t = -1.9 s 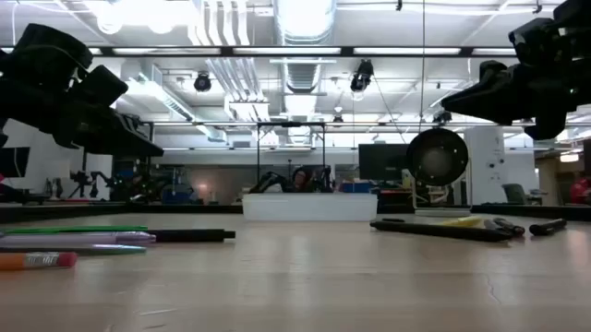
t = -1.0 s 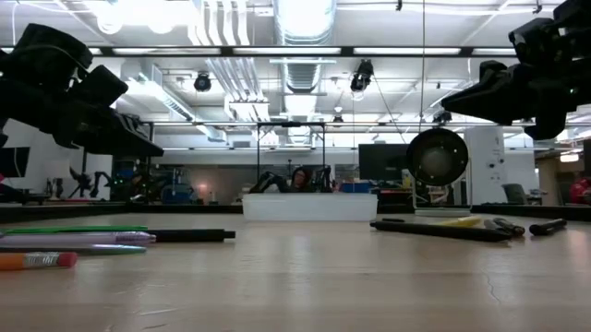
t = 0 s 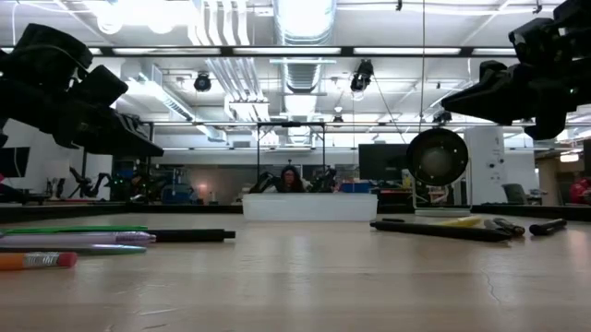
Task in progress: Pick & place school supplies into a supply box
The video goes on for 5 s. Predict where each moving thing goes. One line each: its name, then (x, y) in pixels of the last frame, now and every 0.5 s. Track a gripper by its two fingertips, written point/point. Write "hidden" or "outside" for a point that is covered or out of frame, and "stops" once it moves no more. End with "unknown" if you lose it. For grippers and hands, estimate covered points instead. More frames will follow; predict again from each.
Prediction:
robot's left gripper: (157, 167)/(157, 167) (157, 167)/(157, 167) (157, 167)/(157, 167) (157, 167)/(157, 167) (157, 167)/(157, 167) (157, 167)/(157, 167) (157, 167)/(157, 167) (160, 161)/(160, 161) (177, 97)/(177, 97) (171, 55)/(171, 55) (187, 79)/(187, 79)

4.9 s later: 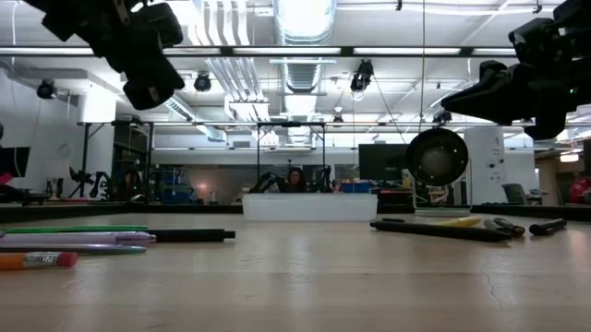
green pen: (74, 230) (74, 230) (74, 230) (74, 230) (74, 230) (74, 230) (74, 230) (74, 230) (74, 230) (74, 230) (89, 222)
robot's left gripper: (183, 86)/(183, 86) (181, 84)/(181, 84) (166, 102)/(166, 102) (84, 104)/(84, 104) (57, 113)/(57, 113) (59, 114)/(59, 114) (42, 169)/(31, 169) (65, 171)/(41, 166) (55, 202)/(29, 199) (32, 249)/(3, 252) (33, 252)/(30, 252)

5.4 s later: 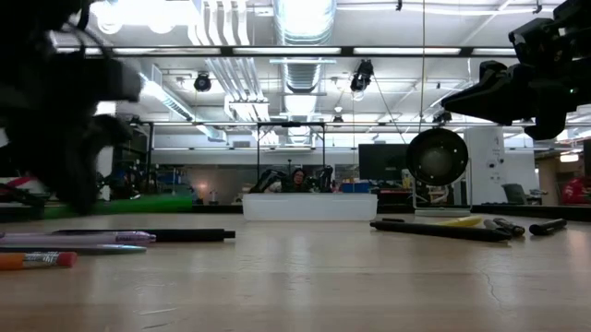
green pen: (119, 206) (216, 135) (286, 142) (315, 152) (317, 150) hidden hidden hidden hidden hidden hidden
robot's left gripper: (90, 210)/(89, 211) (200, 130)/(200, 130) (271, 143)/(271, 144) (312, 149)/(312, 150) (301, 149)/(301, 150) (298, 150)/(298, 155) (298, 149)/(299, 154) (301, 123)/(302, 129) (305, 80)/(306, 86) (254, 89)/(252, 87) (211, 137)/(206, 135)

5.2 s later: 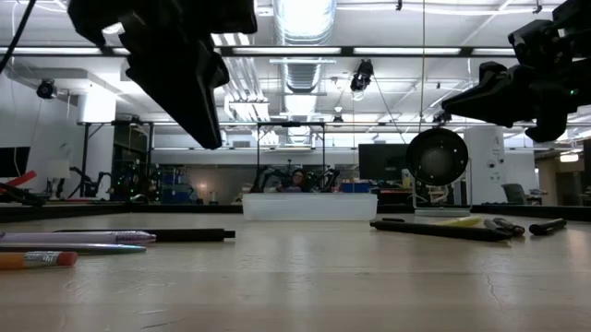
black pen: (144, 235) (144, 235) (148, 227) (158, 227) (177, 226) (215, 207) (255, 183) (289, 165) (291, 167) (294, 169) hidden
robot's left gripper: (219, 145)/(216, 144) (206, 181)/(203, 179) (196, 232)/(191, 231) (209, 254)/(205, 254) (211, 246)/(209, 246) (274, 200)/(273, 201) (307, 169)/(306, 171) (316, 162)/(316, 164) (325, 161)/(325, 162) (317, 167)/(317, 168) (317, 164)/(317, 169)

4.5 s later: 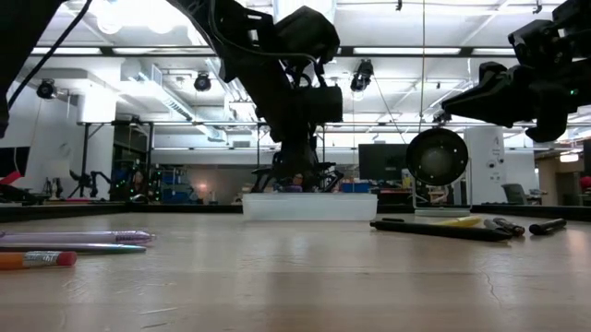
robot's left gripper: (317, 167)/(317, 168) (317, 164)/(317, 169) (321, 157)/(321, 162) (322, 157)/(322, 162) (303, 168)/(303, 173) (274, 162)/(273, 167) (231, 186)/(228, 189) (177, 189)/(172, 190) (151, 195)/(145, 197) (125, 212)/(119, 215) (120, 241)/(114, 244)

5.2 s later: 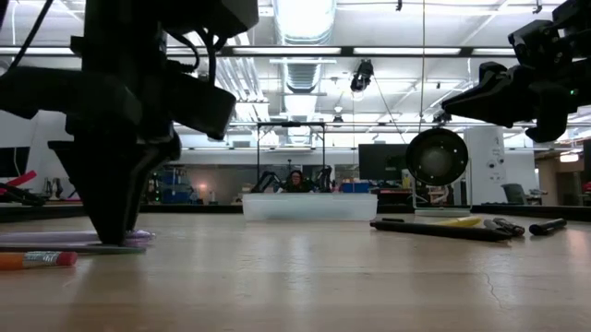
lavender pen: (72, 239) (72, 237) (169, 212) (240, 172) (296, 155) (293, 163) (297, 167) (311, 181) (334, 203) (340, 203) (340, 203)
robot's left gripper: (122, 252)/(116, 255) (125, 256)/(123, 257) (211, 212)/(210, 213) (283, 161)/(283, 162) (327, 145)/(326, 147) (320, 156)/(320, 158) (324, 156)/(325, 157) (323, 154)/(324, 159) (325, 152)/(325, 158) (359, 157)/(359, 162) (387, 155)/(388, 159)

